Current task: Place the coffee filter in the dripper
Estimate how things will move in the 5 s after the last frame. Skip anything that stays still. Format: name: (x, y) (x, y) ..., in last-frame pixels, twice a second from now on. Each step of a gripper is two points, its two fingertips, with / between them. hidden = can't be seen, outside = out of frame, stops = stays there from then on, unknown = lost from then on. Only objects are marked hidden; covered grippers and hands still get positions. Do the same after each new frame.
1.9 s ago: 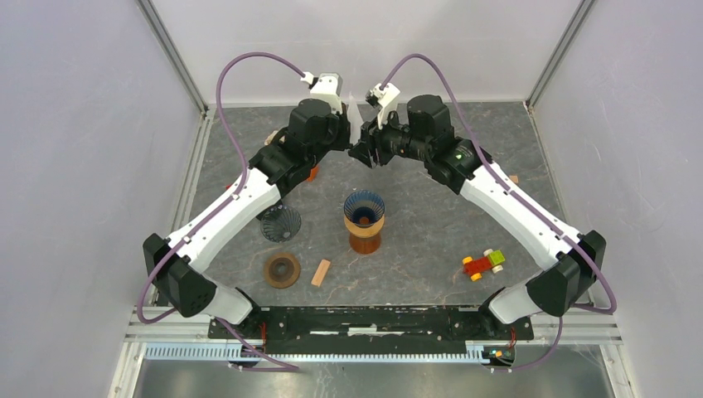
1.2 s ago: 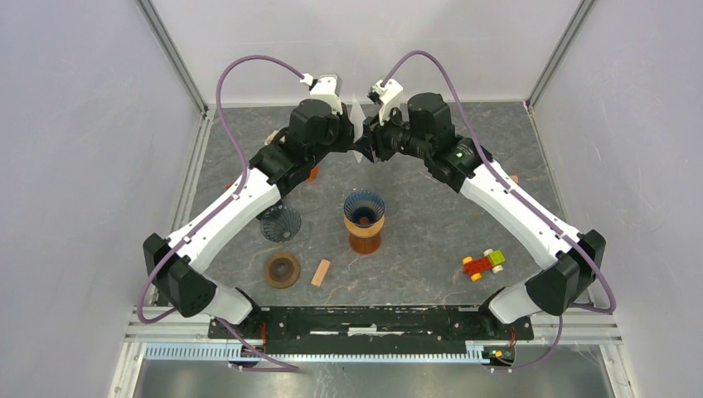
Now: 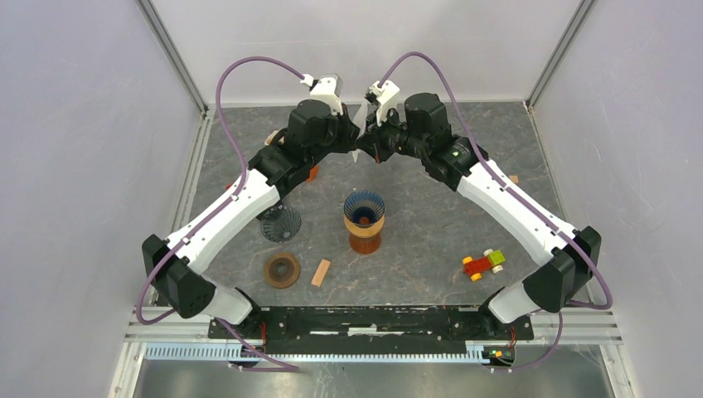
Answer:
robot's left gripper: (359, 129)/(359, 129) (356, 128)/(356, 128) (350, 124)/(350, 124) (354, 123)/(354, 123) (351, 120)/(351, 120) (362, 129)/(362, 129) (364, 137)/(364, 137) (368, 139)/(368, 139) stops
robot's right gripper: (355, 143)/(355, 143) (362, 141)/(362, 141) (367, 139)/(367, 139) (367, 141)/(367, 141) (371, 142)/(371, 142) (375, 138)/(387, 127) (370, 138)/(385, 128) (366, 137)/(381, 127) (369, 134)/(382, 126) stops

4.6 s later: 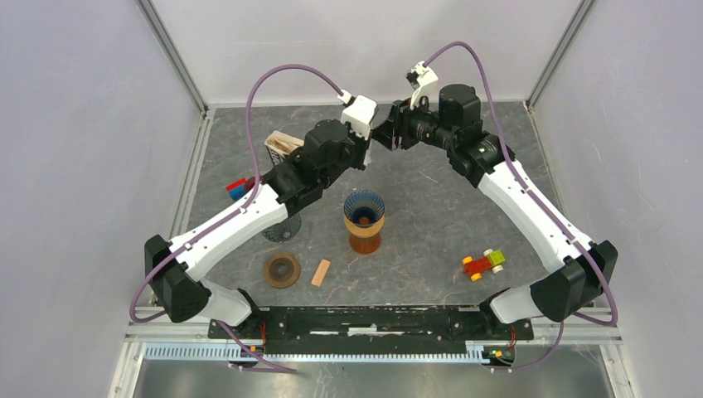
white paper coffee filter: (367, 141) hidden hidden (376, 141) (378, 141) hidden (381, 141) (381, 141) hidden hidden (375, 144)
robot's right gripper: (371, 132)/(382, 126) (372, 132)/(379, 129) (375, 134)/(382, 130) (379, 132)/(385, 129) (382, 132)/(382, 132) (381, 133)/(381, 133) (387, 133)/(387, 133) (388, 132)/(388, 132) (375, 137)/(381, 133) (369, 141)/(378, 137) (369, 144)/(376, 140)

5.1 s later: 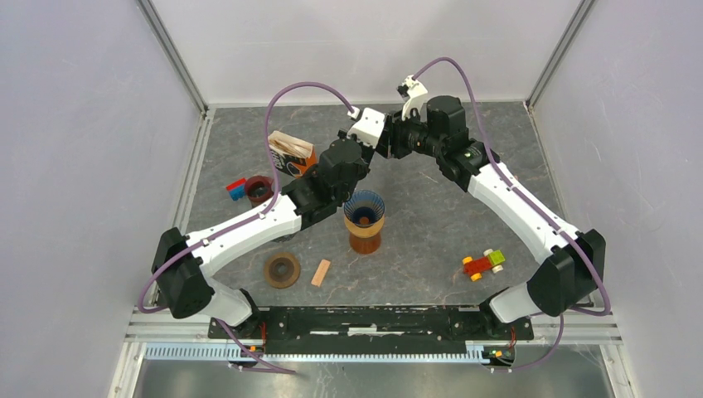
robot's right gripper: (369, 143)/(376, 140) (376, 141)/(376, 141) (385, 138)/(385, 138) (378, 140)/(378, 140) (371, 141)/(371, 141) (374, 142)/(374, 142) (379, 140)/(379, 140) (372, 144)/(379, 140) (368, 145)/(375, 140) (372, 142)/(380, 138) (374, 141)/(379, 138)

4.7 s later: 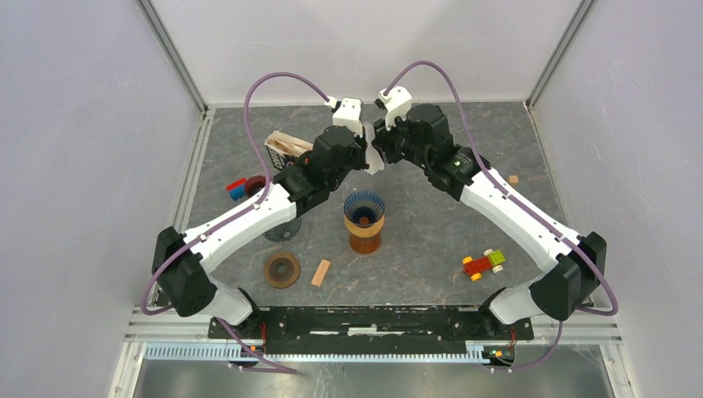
white paper coffee filter: (372, 148) (373, 148) (373, 149) (368, 150) (369, 151) (369, 156) (369, 164) (369, 172) (369, 177) stops
robot's left gripper: (365, 143)/(365, 143) (365, 142)/(365, 142) (363, 144)/(363, 144) (358, 145)/(358, 145) (361, 145)/(361, 145) (357, 142)/(365, 145) (350, 134)/(372, 149) (363, 145)/(374, 162) (364, 153)/(371, 170) (358, 144)/(369, 164) (363, 146)/(369, 157)
robot's right gripper: (373, 142)/(380, 137) (377, 140)/(381, 137) (379, 139)/(383, 136) (376, 142)/(380, 139) (378, 142)/(378, 142) (377, 143)/(377, 143) (372, 153)/(372, 153) (370, 160)/(370, 160) (372, 164)/(372, 164) stops

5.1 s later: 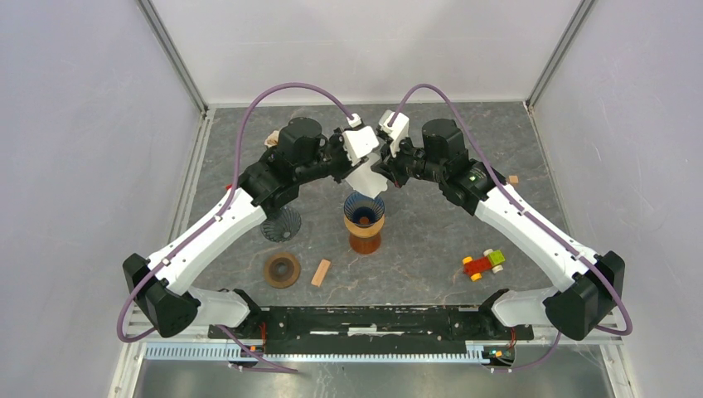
white paper coffee filter: (366, 177) (363, 169) (362, 151) (364, 148) (364, 148) (366, 150) stops
robot's left gripper: (364, 150)/(368, 158) (359, 141)/(359, 141) (355, 129)/(355, 129) (353, 130)/(353, 130) (354, 128)/(354, 128) (355, 130)/(355, 130) (357, 133)/(357, 133) stops
robot's right gripper: (372, 167)/(372, 167) (372, 166)/(377, 160) (366, 159)/(377, 149) (371, 160)/(381, 155) (370, 164)/(378, 161) (375, 159)/(376, 159) (378, 161)/(379, 161) stops

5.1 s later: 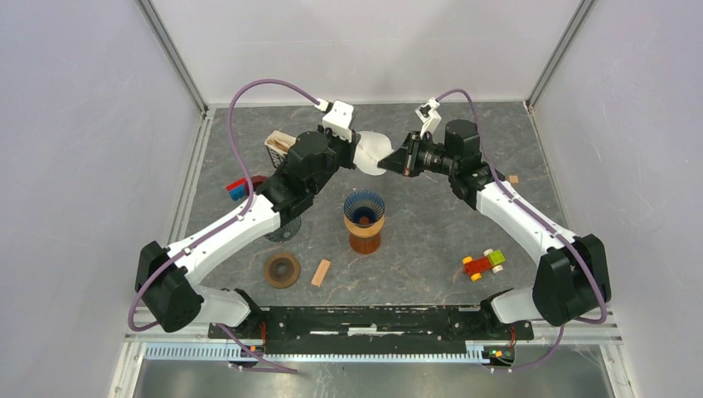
white paper coffee filter: (371, 153) (375, 152) (376, 155) (377, 157) (374, 166) (369, 181) (361, 207) stops
robot's left gripper: (359, 135)/(359, 135) (363, 137)/(363, 137) (364, 138)/(364, 138) (369, 146)/(369, 146) (361, 140)/(361, 140) (362, 162)/(362, 162) (357, 191)/(357, 191) (359, 192)/(359, 192) (356, 189)/(362, 193) (350, 174)/(367, 191) (354, 188)/(370, 207)
robot's right gripper: (379, 163)/(379, 163) (380, 160)/(385, 159) (384, 160)/(385, 160) (386, 154)/(386, 154) (382, 157)/(395, 150) (392, 158)/(407, 136) (394, 181)/(402, 154) (390, 201)/(394, 172) (384, 214)/(384, 184) (387, 216)/(389, 186) (396, 218)/(399, 188)

